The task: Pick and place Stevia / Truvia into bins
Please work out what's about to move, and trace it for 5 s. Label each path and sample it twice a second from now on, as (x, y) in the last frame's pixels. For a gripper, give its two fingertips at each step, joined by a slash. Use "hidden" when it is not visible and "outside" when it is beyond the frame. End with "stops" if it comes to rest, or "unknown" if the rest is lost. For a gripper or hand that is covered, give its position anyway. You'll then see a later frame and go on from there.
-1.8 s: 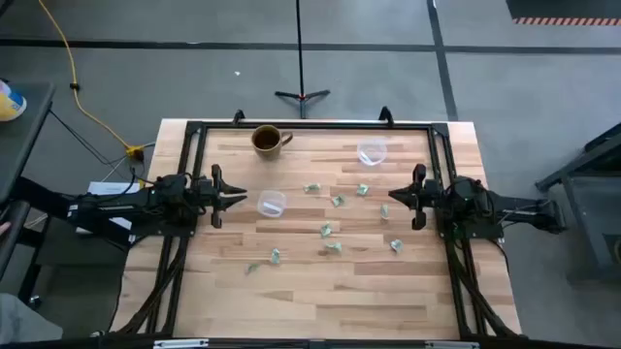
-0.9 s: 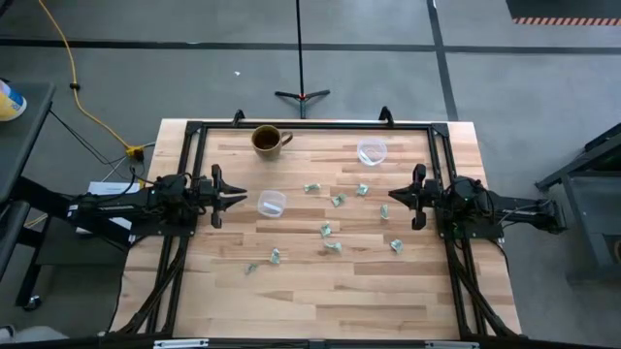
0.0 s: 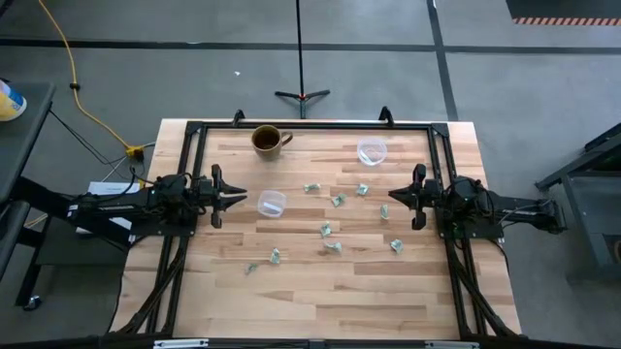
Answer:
robot's right gripper: (388, 194)/(388, 193) (388, 194)/(388, 193) (388, 193)/(389, 193) (389, 192)/(389, 192) (390, 187)/(390, 186) (382, 187)/(385, 175) (381, 174)/(386, 162) (369, 162)/(379, 152) (372, 198)/(382, 192) (374, 214)/(384, 209) (378, 216)/(387, 211)

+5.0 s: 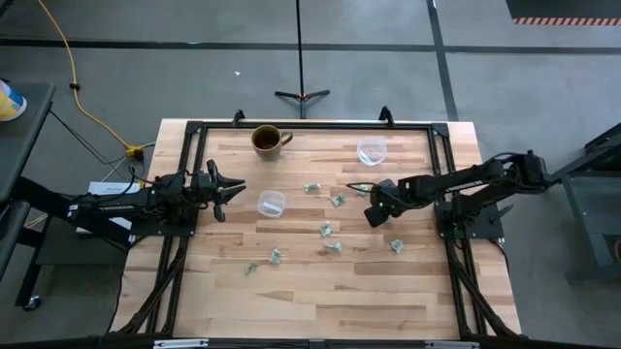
robot's right gripper: (378, 216)/(387, 211) (385, 218)/(389, 216) (379, 209)/(379, 209) (364, 163)/(364, 163) (369, 148)/(369, 147) (356, 150)/(362, 146) (353, 191)/(354, 181) (358, 195)/(360, 185) (359, 196)/(362, 188) (357, 184)/(357, 183) (366, 153)/(367, 153)

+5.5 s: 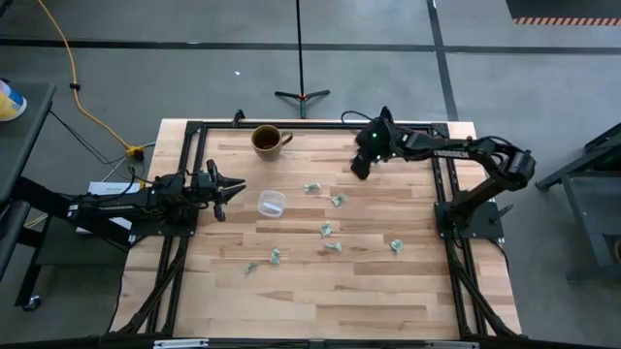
green sweetener packet: (338, 201) (338, 201) (338, 201) hidden hidden hidden hidden (371, 153) (371, 153) hidden hidden
robot's right gripper: (347, 163)/(352, 155) (336, 203)/(335, 191) (338, 204)/(338, 194) (343, 188)/(343, 187) (367, 154)/(367, 154) (356, 156)/(361, 149) (318, 189)/(319, 177) (313, 189)/(314, 179) (316, 186)/(316, 183) (338, 155)/(339, 154) (372, 152)/(373, 152)

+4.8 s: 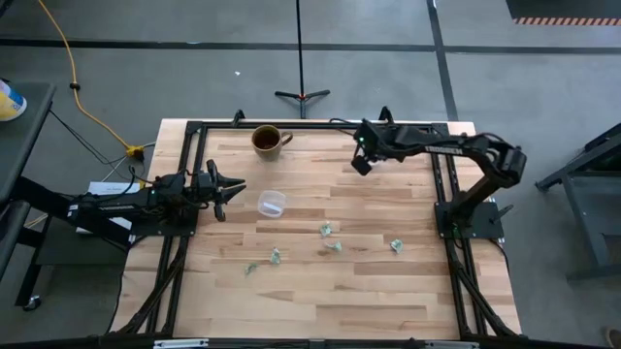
green sweetener packet: (326, 230) (326, 230) (326, 230) (315, 222) (298, 210) (281, 201) (271, 207) stops
robot's right gripper: (369, 151)/(369, 150) (364, 152)/(370, 147) (326, 221)/(323, 210) (325, 232)/(322, 222) (308, 225)/(307, 224) (279, 198)/(279, 198) (273, 199)/(273, 194) (311, 236)/(308, 225) (329, 249)/(327, 238) (331, 252)/(329, 243) (300, 227)/(299, 226)

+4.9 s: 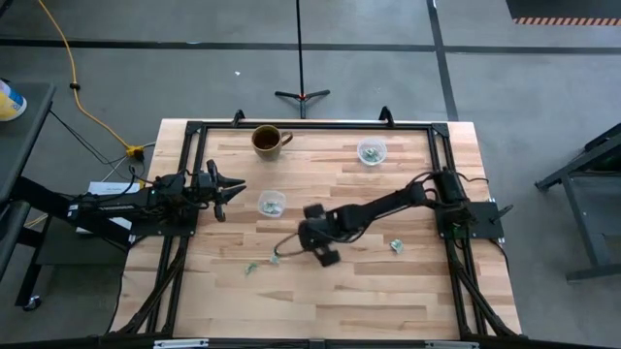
green sweetener packet: (396, 245) (396, 245) (396, 245) hidden hidden hidden hidden hidden (321, 213) (283, 202) (274, 205)
robot's right gripper: (311, 238)/(311, 237) (277, 210)/(277, 210) (270, 203)/(270, 201) (286, 206)/(284, 194) (367, 230)/(369, 220) (389, 247)/(395, 235) (394, 249)/(401, 239) (383, 245)/(383, 244) (321, 206)/(321, 205) (280, 201)/(280, 200) (274, 201)/(274, 194)

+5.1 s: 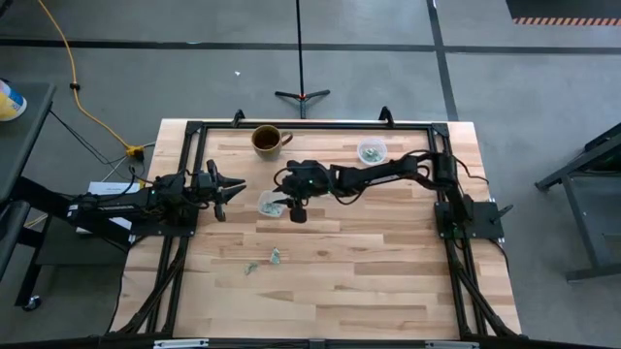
robot's left gripper: (244, 181)/(246, 187) (244, 181)/(246, 187) (244, 180)/(246, 187) (244, 179)/(246, 187) (254, 207)/(246, 226) (267, 243)/(264, 257) (259, 262)/(259, 275) (254, 261)/(254, 272) (253, 266)/(253, 268) (268, 214)/(269, 216) (273, 195)/(275, 200)
robot's right gripper: (274, 201)/(273, 192) (316, 203)/(316, 193) (371, 186)/(373, 180) (389, 189)/(390, 182) stops

